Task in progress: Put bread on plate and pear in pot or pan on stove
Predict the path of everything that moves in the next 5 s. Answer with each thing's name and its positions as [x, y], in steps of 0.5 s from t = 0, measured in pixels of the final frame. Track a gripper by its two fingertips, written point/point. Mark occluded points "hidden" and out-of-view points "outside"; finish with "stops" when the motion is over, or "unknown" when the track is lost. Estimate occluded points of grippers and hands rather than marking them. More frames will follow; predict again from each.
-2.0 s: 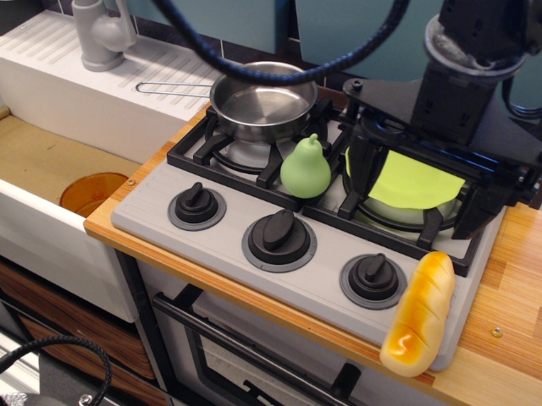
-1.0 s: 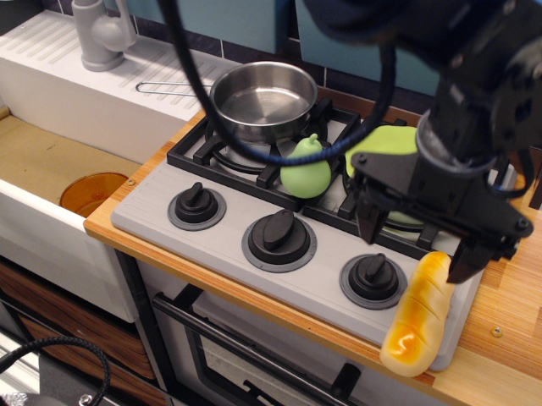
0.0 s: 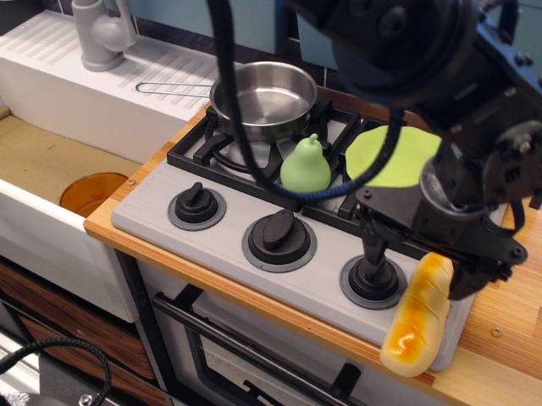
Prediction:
toy bread loaf: [418, 314] [418, 314] [418, 314] [424, 318] [417, 315] [400, 197] [383, 127] [410, 153] [426, 167] [418, 181] [418, 181]
black gripper: [373, 266]/[453, 299] [381, 290]/[461, 324] [382, 303]/[460, 338] [389, 324]/[451, 353] [379, 320]/[440, 350] [362, 204]/[422, 234] [349, 134]/[401, 162] [378, 158]/[430, 181] [395, 172]/[445, 195] [375, 167]/[445, 202] [354, 142]/[429, 184]

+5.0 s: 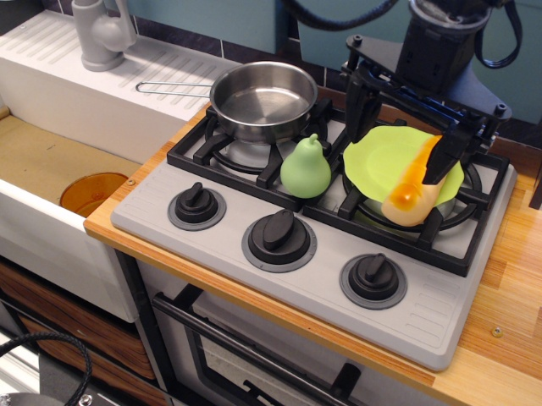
green pear: [306, 169] [306, 169] [306, 169] [306, 169] [306, 169] [306, 169] [307, 168] [302, 164] [290, 140] [288, 87] [277, 66]
black gripper: [354, 142]/[429, 184] [328, 141]/[405, 188] [284, 109]/[351, 156] [270, 128]/[333, 170] [272, 159]/[334, 194] [277, 172]/[337, 202] [278, 172]/[335, 200] [275, 166]/[325, 192] [261, 140]/[314, 168] [261, 83]/[312, 118] [255, 65]/[296, 93]

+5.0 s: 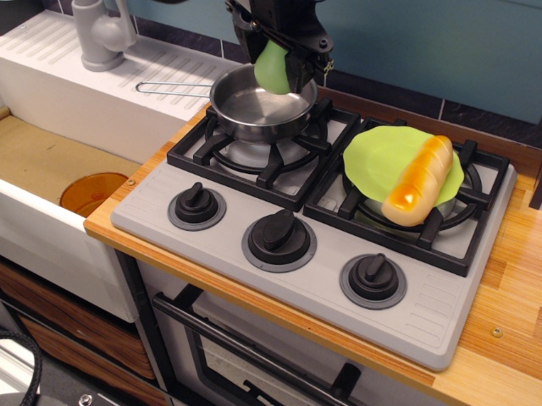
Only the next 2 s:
green pear: [277, 66] [268, 89] [258, 113] [265, 111] [273, 110]
steel pan with wire handle: [263, 101] [269, 108] [276, 114] stops
black gripper: [255, 65]/[296, 93] [243, 88]/[287, 115] [232, 112]/[279, 138] [246, 105]/[302, 138] [259, 99]/[325, 139]

